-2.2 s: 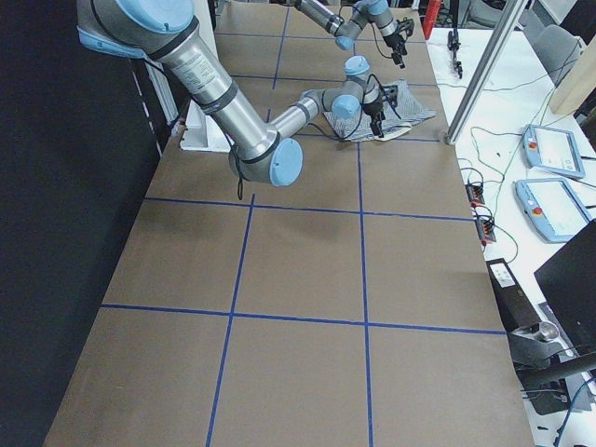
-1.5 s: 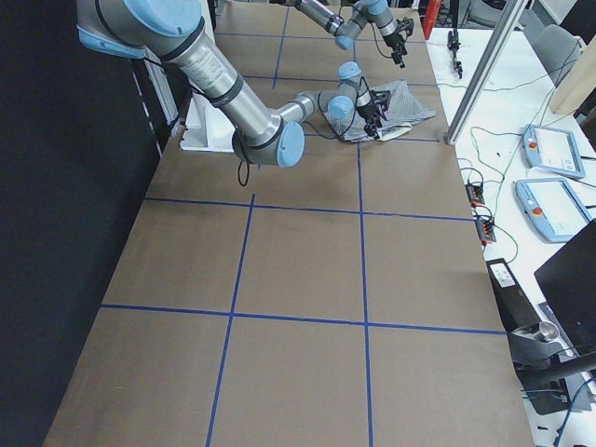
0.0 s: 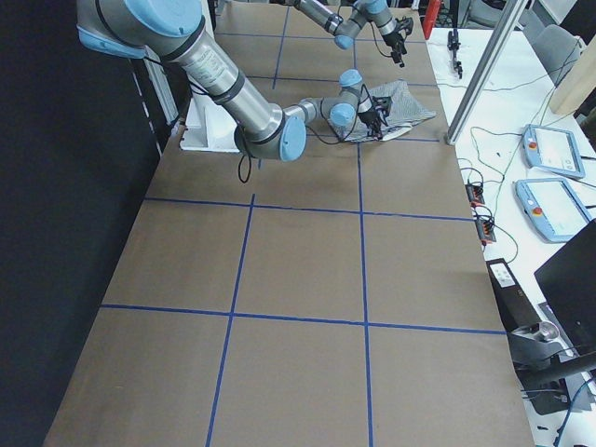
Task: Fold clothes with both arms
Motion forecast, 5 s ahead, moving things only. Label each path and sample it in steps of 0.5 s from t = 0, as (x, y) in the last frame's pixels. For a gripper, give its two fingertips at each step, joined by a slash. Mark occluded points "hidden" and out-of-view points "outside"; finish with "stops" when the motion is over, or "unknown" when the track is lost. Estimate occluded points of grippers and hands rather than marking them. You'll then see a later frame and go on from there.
striped shirt: (380, 112) (374, 122) (368, 132) (365, 135) (363, 136) (361, 136) (361, 136) (361, 136) (359, 138) (356, 141) (352, 143)
robot's right gripper: (381, 138)/(381, 139) (375, 143)/(375, 144) (353, 159)/(353, 159) (345, 163)/(345, 164) (341, 149)/(341, 161) (324, 140)/(326, 154) (307, 142)/(316, 151) (309, 147)/(312, 149) (313, 148)/(313, 148) (308, 163)/(309, 163) (298, 166)/(301, 171)

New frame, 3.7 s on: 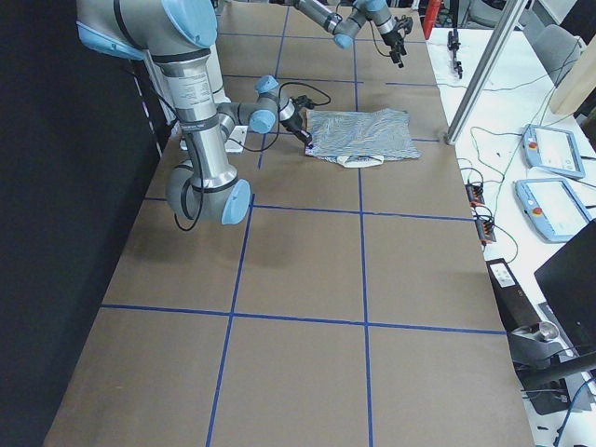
robot's left gripper: (404, 57)/(401, 69) (404, 58)/(401, 69) (404, 58)/(401, 70) (404, 58)/(401, 70) (400, 60)/(396, 70) (392, 58)/(389, 67) (389, 59)/(386, 68) stops
robot's right gripper: (311, 147)/(312, 148) (312, 151)/(313, 151) (304, 169)/(304, 170) (302, 157)/(307, 165) (327, 139)/(334, 151) (336, 148)/(343, 158) (335, 156)/(343, 165) (330, 160)/(338, 169) (328, 162)/(337, 171) (335, 170)/(345, 179) (341, 184)/(351, 192)

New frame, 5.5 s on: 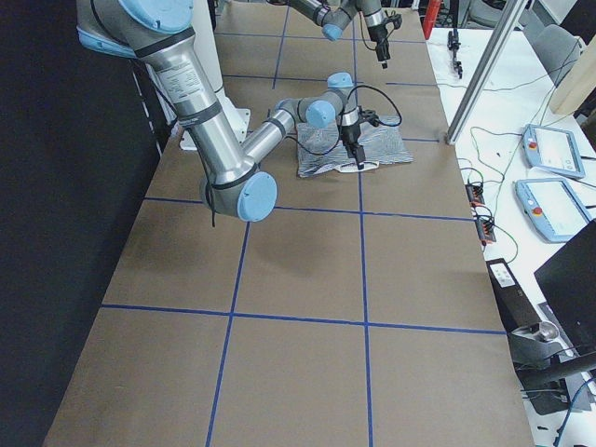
robot's right gripper: (351, 160)/(361, 170) (359, 146)/(367, 158) (348, 148)/(355, 160) (329, 157)/(332, 162) (326, 163)/(329, 166) (330, 163)/(330, 163) (333, 170)/(333, 170) (330, 177)/(332, 179) (347, 162)/(354, 172) (368, 156)/(375, 168) (369, 160)/(376, 172)

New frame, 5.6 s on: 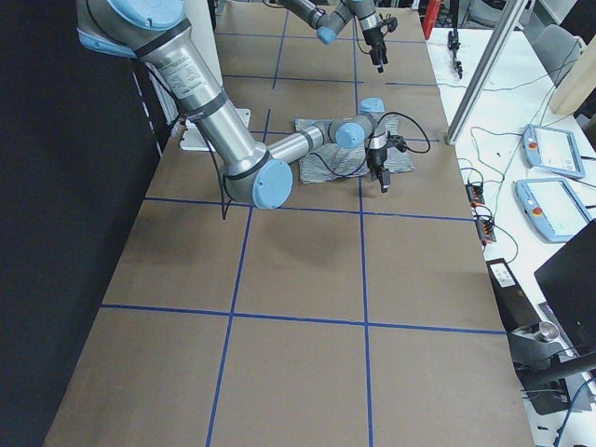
robot's left gripper: (386, 66)/(381, 74) (383, 68)/(378, 76) (357, 81)/(354, 86) (318, 100)/(319, 103) (302, 114)/(305, 115) (298, 120)/(302, 121) (298, 122)/(301, 124) (298, 124)/(300, 124) (299, 124)/(299, 124) (301, 123)/(301, 123) (305, 121)/(305, 121)
robot's right gripper: (375, 181)/(384, 192) (384, 183)/(394, 196) (378, 160)/(382, 179) (354, 155)/(350, 177) (350, 154)/(345, 177) (350, 154)/(345, 178) (350, 155)/(345, 179) (350, 155)/(345, 179) (349, 155)/(343, 178) (333, 153)/(324, 170) (320, 145)/(311, 158)

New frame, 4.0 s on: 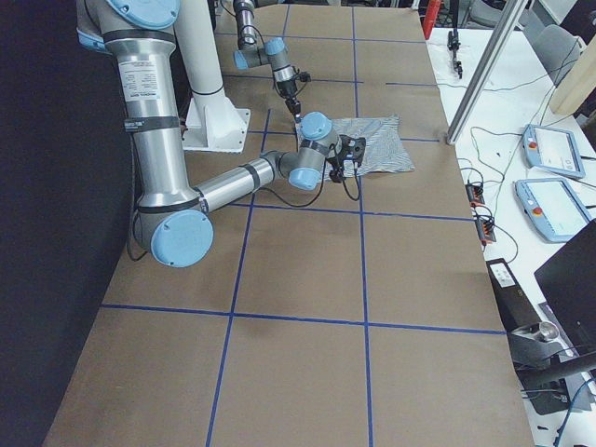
robot's right gripper: (349, 155)/(344, 178) (334, 153)/(325, 170) (320, 145)/(311, 158) (317, 149)/(309, 160) (318, 158)/(312, 167) (321, 156)/(315, 164) (320, 159)/(314, 167) (319, 161)/(313, 169) (318, 162)/(313, 170) (318, 164)/(314, 169) (317, 163)/(315, 166)

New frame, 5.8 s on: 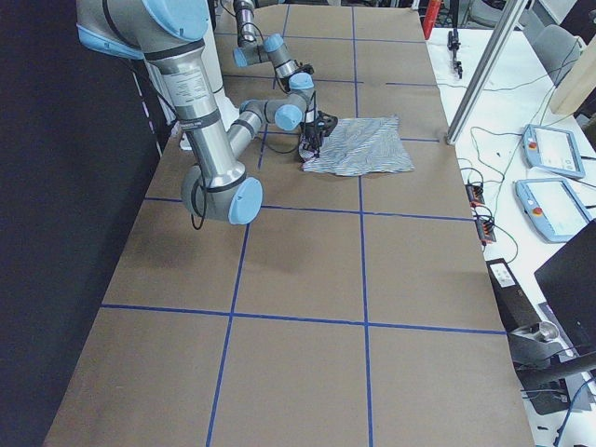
striped shirt: (354, 145) (339, 143) (324, 141) (316, 141) (320, 143) (324, 146) (329, 149) stops
robot's left gripper: (308, 118)/(308, 118) (303, 100)/(303, 100) (289, 72)/(289, 72) (306, 85)/(306, 85) (332, 92)/(332, 92) (346, 107)/(347, 107) (348, 115)/(348, 115) (348, 115)/(349, 117) (350, 87)/(349, 95) (354, 78)/(353, 86) (354, 77)/(354, 86)
robot's right gripper: (318, 156)/(317, 157) (310, 127)/(309, 128) (292, 110)/(291, 110) (296, 124)/(295, 124) (305, 137)/(305, 137) (321, 142)/(321, 143) (341, 151)/(340, 151) (345, 153)/(342, 157) (346, 134)/(341, 148) (332, 128)/(331, 142) (324, 135)/(325, 147)

